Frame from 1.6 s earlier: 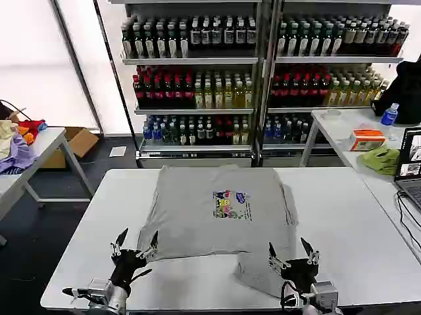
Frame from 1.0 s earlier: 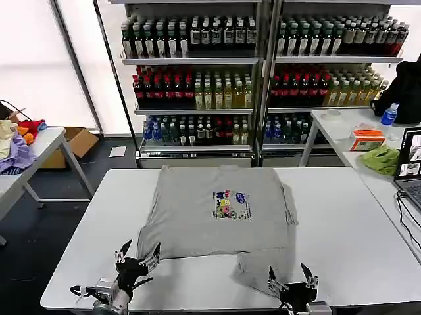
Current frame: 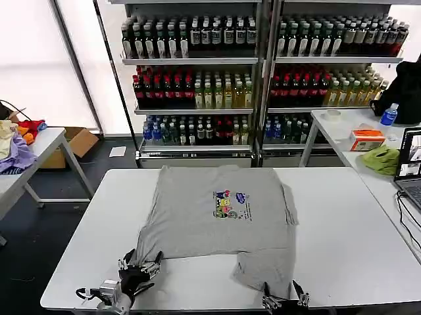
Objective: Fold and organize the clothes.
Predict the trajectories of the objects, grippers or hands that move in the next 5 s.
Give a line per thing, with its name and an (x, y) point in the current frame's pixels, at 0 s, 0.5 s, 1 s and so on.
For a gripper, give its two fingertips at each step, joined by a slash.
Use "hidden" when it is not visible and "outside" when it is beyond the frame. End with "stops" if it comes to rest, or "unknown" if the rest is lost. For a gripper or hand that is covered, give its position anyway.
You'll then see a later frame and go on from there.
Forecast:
gray printed shirt: (222, 218) (221, 215) (220, 212) (220, 208) (220, 199) (219, 195) stops
robot's left gripper: (150, 252)/(150, 252) (154, 254)/(154, 254) (151, 238)/(151, 238) (150, 223)/(150, 223) (153, 206)/(153, 206) (159, 196)/(159, 196) (164, 194)/(166, 194) (154, 192)/(174, 193) (150, 195)/(170, 195) (148, 204)/(168, 204) (148, 209)/(168, 209)
robot's right gripper: (277, 283)/(277, 283) (275, 282)/(275, 282) (275, 254)/(275, 254) (283, 218)/(283, 218) (282, 189)/(282, 189) (278, 176)/(278, 176) (275, 181)/(275, 181) (260, 177)/(281, 178) (267, 178)/(289, 182) (284, 203)/(307, 204) (282, 211)/(305, 211)

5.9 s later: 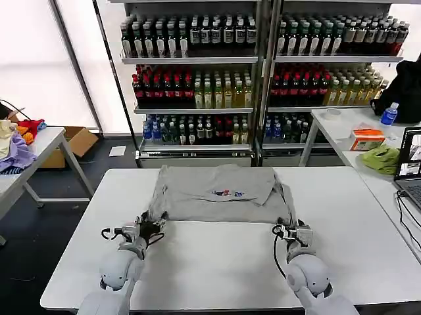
gray printed shirt: (220, 194) (221, 196) (220, 202) (219, 214) (220, 235) (220, 241) stops
robot's left gripper: (158, 212)/(160, 213) (159, 218)/(159, 218) (151, 221)/(151, 221) (150, 237)/(150, 237) (148, 259)/(148, 259) (141, 259)/(167, 264) (138, 244)/(163, 248) (138, 235)/(162, 237) (143, 226)/(166, 229) (147, 217)/(169, 219) (147, 204)/(167, 206)
robot's right gripper: (287, 219)/(287, 219) (287, 222)/(287, 222) (289, 220)/(289, 220) (292, 246)/(292, 246) (297, 270)/(300, 270) (292, 273)/(320, 273) (286, 255)/(312, 254) (280, 229)/(304, 228) (271, 207)/(293, 206) (264, 188)/(285, 188) (256, 178)/(275, 179)

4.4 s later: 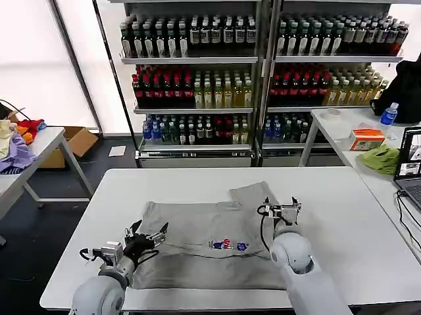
gray printed shirt: (220, 243) (220, 243) (220, 243) (220, 243) (220, 243) (220, 244) (219, 244) (219, 245) (218, 249) (218, 257) (218, 260)
robot's left gripper: (146, 219)/(168, 221) (148, 206)/(168, 208) (142, 198)/(161, 199) (142, 199)/(162, 201) (154, 205)/(154, 205) (159, 207)/(160, 207) (157, 203)/(157, 203) (156, 199)/(156, 199) (154, 209)/(154, 209) (154, 226)/(154, 226) (153, 230)/(153, 230)
robot's right gripper: (266, 191)/(287, 191) (257, 178)/(277, 179) (253, 180)/(272, 180) (253, 183)/(272, 183) (258, 188)/(263, 188) (263, 193)/(263, 193) (264, 185)/(264, 185) (267, 179)/(267, 179) (274, 198)/(274, 198) (286, 224)/(286, 224) (289, 245)/(289, 245)

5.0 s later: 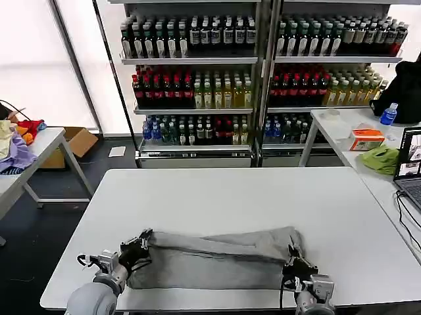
gray printed shirt: (218, 260) (219, 261) (219, 261) (218, 261) (216, 261) (216, 261) (216, 261) (189, 257) (144, 251) (124, 247) (146, 248)
robot's left gripper: (153, 230)/(153, 230) (147, 230)/(157, 232) (149, 237)/(151, 237) (136, 236)/(158, 240) (131, 228)/(154, 232) (126, 235)/(149, 236) (141, 246)/(142, 246) (141, 248)/(141, 248) (89, 230)/(89, 230) (56, 211)/(56, 211) (122, 219)/(122, 219)
robot's right gripper: (289, 245)/(289, 245) (282, 255)/(298, 256) (282, 260)/(307, 260) (280, 261)/(305, 261) (283, 234)/(309, 234) (284, 220)/(311, 219) (284, 216)/(311, 216) (286, 213)/(313, 213) (284, 208)/(312, 208) (286, 207)/(314, 206) (293, 210)/(322, 210)

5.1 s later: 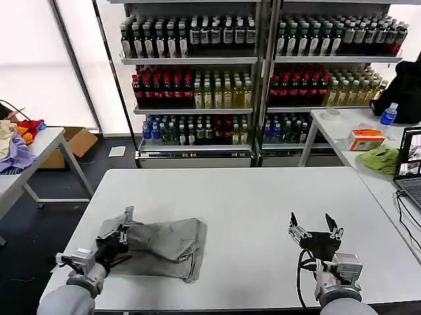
gray printed shirt: (151, 249) (158, 248) (159, 249) (159, 249) (159, 249) (159, 249) (159, 249) (159, 249) (160, 249) (127, 241) (95, 233)
robot's left gripper: (132, 221)/(132, 221) (168, 225)/(168, 225) (183, 225)/(183, 225) (181, 224)/(203, 228) (187, 223)/(207, 223) (155, 212)/(175, 209) (123, 221)/(145, 219) (120, 231)/(142, 229) (135, 237)/(137, 237) (134, 238)/(134, 238) (85, 218)/(85, 218)
robot's right gripper: (293, 211)/(322, 211) (293, 212)/(323, 213) (292, 215)/(321, 216) (291, 215)/(320, 216) (287, 214)/(315, 215) (284, 211)/(312, 211) (283, 213)/(310, 213) (283, 214)/(311, 214) (282, 215)/(309, 215) (283, 213)/(310, 213) (284, 210)/(312, 211)

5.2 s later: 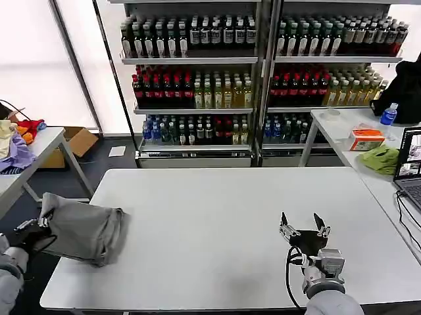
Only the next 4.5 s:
gray printed shirt: (82, 230) (108, 226) (148, 231) (175, 237) (179, 238) (180, 238) (181, 238) (182, 238) (193, 236) (227, 229)
robot's left gripper: (53, 209)/(53, 209) (92, 206)/(92, 206) (183, 218)/(183, 218) (193, 212)/(215, 216) (169, 204)/(191, 206) (129, 204)/(153, 203) (118, 206)/(143, 205) (116, 210)/(140, 208) (116, 215)/(141, 212) (120, 216)/(144, 213)
robot's right gripper: (284, 210)/(311, 210) (290, 213)/(318, 215) (293, 220)/(321, 222) (286, 220)/(313, 222) (257, 223)/(281, 224) (214, 218)/(235, 218) (204, 229)/(224, 229) (214, 236)/(214, 236) (222, 230)/(222, 230) (253, 217)/(263, 217)

